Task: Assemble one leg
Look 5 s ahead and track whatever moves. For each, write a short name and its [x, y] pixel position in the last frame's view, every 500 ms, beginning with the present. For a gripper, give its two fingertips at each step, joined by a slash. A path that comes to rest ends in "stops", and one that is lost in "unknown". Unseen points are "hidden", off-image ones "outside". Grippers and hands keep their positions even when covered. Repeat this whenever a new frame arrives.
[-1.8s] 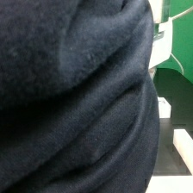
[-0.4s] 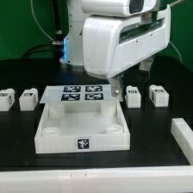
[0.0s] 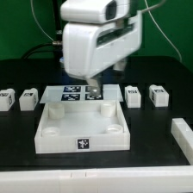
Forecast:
white square tabletop: [82, 127] [82, 127] [82, 127] [82, 127] [82, 127] [82, 127] [81, 128] [81, 128] [104, 133] [119, 138] [130, 143]
gripper: [103, 94]/[120, 81] [92, 94]/[94, 80] [82, 98]/[81, 85] [81, 99]/[80, 85] [81, 115]/[82, 99] [81, 114]/[82, 103] [81, 109]/[81, 108] [81, 109]/[81, 108] [113, 115]/[113, 114] [112, 116]/[112, 114] [133, 124]/[132, 122]

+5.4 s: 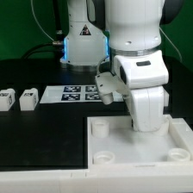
gripper: [137, 127]/[136, 125] [139, 132]/[133, 120] [140, 135]/[132, 118] [135, 122]/[130, 106] [124, 104]/[135, 92] [140, 93]/[169, 87] [156, 90]/[185, 87] [150, 89]/[178, 87] [153, 91]/[180, 89] [152, 96]/[178, 95] [158, 96]/[173, 95]

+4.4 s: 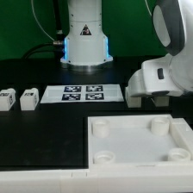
white table leg with tags: [159, 96] [161, 96] [162, 95] [162, 84] [162, 67] [164, 68] [164, 69] [176, 62] [190, 69] [191, 80] [190, 96]
gripper: [152, 96]/[178, 94] [157, 96]/[174, 95] [160, 96]/[171, 96] [160, 90]/[172, 89] [159, 72]/[172, 71] [163, 63]/[179, 60] [165, 61]/[181, 59] [164, 49]/[182, 47] [181, 57]/outside [184, 67]/outside [179, 96]/outside

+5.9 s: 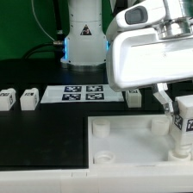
white table leg with tags: [186, 125] [184, 129] [182, 133] [182, 134] [182, 134] [182, 134] [182, 134] [182, 134] [182, 134] [180, 134] [180, 134]
gripper: [176, 113]/outside [172, 117]/[190, 113] [172, 122]/[189, 118] [163, 124]/outside [161, 124]/outside [171, 91]/outside [170, 97]/outside [172, 119]/outside [157, 130]/outside [170, 126]/[190, 123] [166, 123]/[186, 128]

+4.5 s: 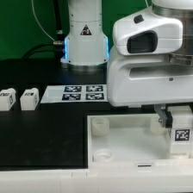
gripper: [170, 126]/[190, 123] [166, 123]/[186, 128] [168, 121]/[180, 130] [167, 119]/[182, 134] [156, 127]/outside [155, 133]/outside [168, 129]/[189, 130] [167, 126]/[181, 134] [169, 125]/[178, 134] [157, 126]/outside [157, 132]/outside

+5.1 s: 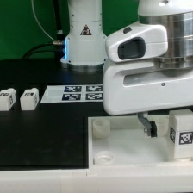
gripper: [156, 134]/outside [169, 131]/[191, 131] [168, 129]/[184, 136] [172, 127]/[179, 137] [164, 127]/outside [159, 134]/outside [171, 134]/outside [172, 132]/[188, 137] [181, 130]/[184, 139] [183, 130]/[183, 140] [181, 125]/outside

